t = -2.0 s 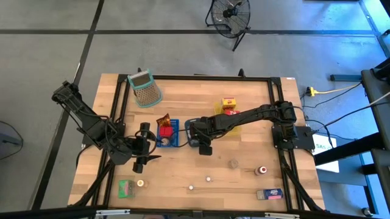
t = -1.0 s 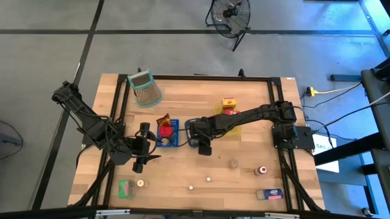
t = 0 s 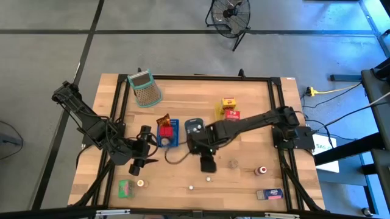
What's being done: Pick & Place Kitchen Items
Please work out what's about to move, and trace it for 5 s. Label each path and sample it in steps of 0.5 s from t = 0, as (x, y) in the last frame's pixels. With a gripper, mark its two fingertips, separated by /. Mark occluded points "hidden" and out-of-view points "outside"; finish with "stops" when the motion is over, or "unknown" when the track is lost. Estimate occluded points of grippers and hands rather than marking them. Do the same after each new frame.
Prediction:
robot's left gripper: (162, 148)/(158, 160) (161, 148)/(158, 160) (160, 147)/(157, 160) (158, 149)/(156, 161) (158, 149)/(155, 161) (159, 150)/(156, 162) (159, 150)/(156, 162) (160, 150)/(157, 163) (160, 148)/(158, 161) (161, 149)/(160, 162) (166, 155)/(165, 168)
robot's right gripper: (203, 165)/(203, 158) (211, 176)/(208, 169) (211, 180)/(209, 173) (206, 183)/(205, 176) (207, 181)/(207, 175) (209, 180)/(209, 174) (210, 181)/(210, 174) (209, 182)/(208, 175) (209, 179)/(208, 172) (208, 175)/(207, 172) (212, 156)/(212, 153)

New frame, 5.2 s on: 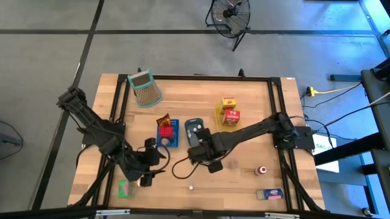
robot's left gripper: (166, 159)/(165, 171) (164, 167)/(162, 179) (163, 168)/(160, 181) (162, 169)/(159, 182) (162, 170)/(158, 182) (161, 170)/(158, 183) (161, 170)/(158, 183) (161, 170)/(158, 183) (161, 170)/(158, 183) (161, 170)/(158, 182) (159, 174)/(155, 187)
robot's right gripper: (206, 152)/(205, 149) (192, 145)/(191, 142) (194, 141)/(193, 138) (193, 140)/(193, 137) (194, 141)/(194, 138) (196, 143)/(195, 141) (195, 143)/(195, 140) (194, 143)/(193, 139) (194, 144)/(193, 138) (195, 141)/(194, 135) (196, 141)/(195, 135)

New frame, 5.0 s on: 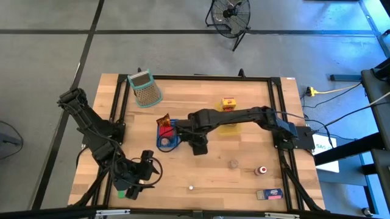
robot's left gripper: (159, 174)/(155, 187) (161, 172)/(156, 186) (160, 160)/(154, 172) (160, 160)/(154, 171) (160, 160)/(154, 172) (160, 160)/(154, 172) (160, 159)/(155, 171) (161, 159)/(157, 171) (166, 155)/(163, 168) (177, 158)/(175, 170) (182, 165)/(179, 177)
robot's right gripper: (196, 141)/(195, 135) (206, 152)/(206, 146) (211, 173)/(213, 166) (194, 183)/(194, 176) (182, 170)/(183, 163) (183, 178)/(183, 163) (212, 163)/(211, 148) (242, 190)/(234, 173) (266, 197)/(261, 180) (282, 204)/(279, 187) (281, 201)/(279, 185)

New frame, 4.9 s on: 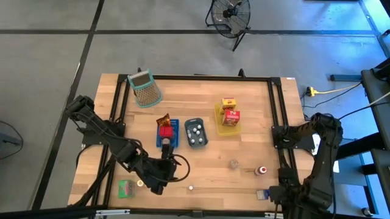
blue carton: (270, 194) (270, 194) (270, 194) (270, 195) (269, 200) (263, 195) (252, 168) (242, 141) (235, 125) (233, 123) (231, 121)
robot's left gripper: (181, 165)/(178, 177) (183, 165)/(179, 177) (184, 164)/(180, 176) (185, 163)/(181, 176) (184, 165)/(180, 177) (184, 166)/(180, 178) (189, 154)/(186, 166) (188, 146)/(185, 157) (181, 128)/(179, 140) stops
robot's right gripper: (282, 201)/(280, 185) (277, 202)/(275, 187) (273, 204)/(272, 188) (273, 201)/(272, 190) (272, 203)/(271, 195) (265, 198)/(262, 189) (240, 156)/(236, 148) (247, 134)/(243, 127) (242, 123)/(238, 117) (240, 124)/(237, 118) (235, 122)/(232, 117)

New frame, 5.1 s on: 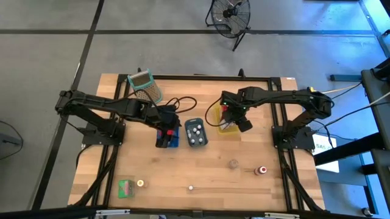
robot's left gripper: (181, 127)/(179, 137) (181, 127)/(179, 137) (181, 129)/(178, 140) (181, 129)/(178, 140) (177, 127)/(175, 138) (172, 129)/(171, 139) (171, 134)/(169, 145) (169, 139)/(167, 150) (175, 146)/(173, 157) (179, 141)/(178, 153) (182, 143)/(180, 154)
robot's right gripper: (234, 122)/(231, 117) (233, 122)/(230, 117) (232, 123)/(229, 116) (234, 122)/(230, 115) (236, 121)/(232, 113) (246, 140)/(242, 131) (241, 153)/(238, 143) (239, 166)/(234, 153) (234, 171)/(230, 159) stops

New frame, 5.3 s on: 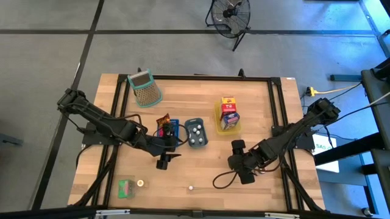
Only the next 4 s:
robot's left gripper: (183, 142)/(182, 154) (183, 146)/(181, 157) (185, 142)/(183, 153) (190, 134)/(188, 145) (196, 137)/(193, 148) (196, 139)/(194, 150) (197, 139)/(194, 150) (200, 144)/(197, 154) (207, 147)/(204, 158)
robot's right gripper: (234, 170)/(231, 158) (235, 171)/(232, 160) (235, 169)/(234, 158) (237, 168)/(236, 157) (235, 169)/(233, 158) (235, 169)/(233, 159) (234, 168)/(233, 160) (231, 170)/(229, 163) (225, 166)/(222, 158)

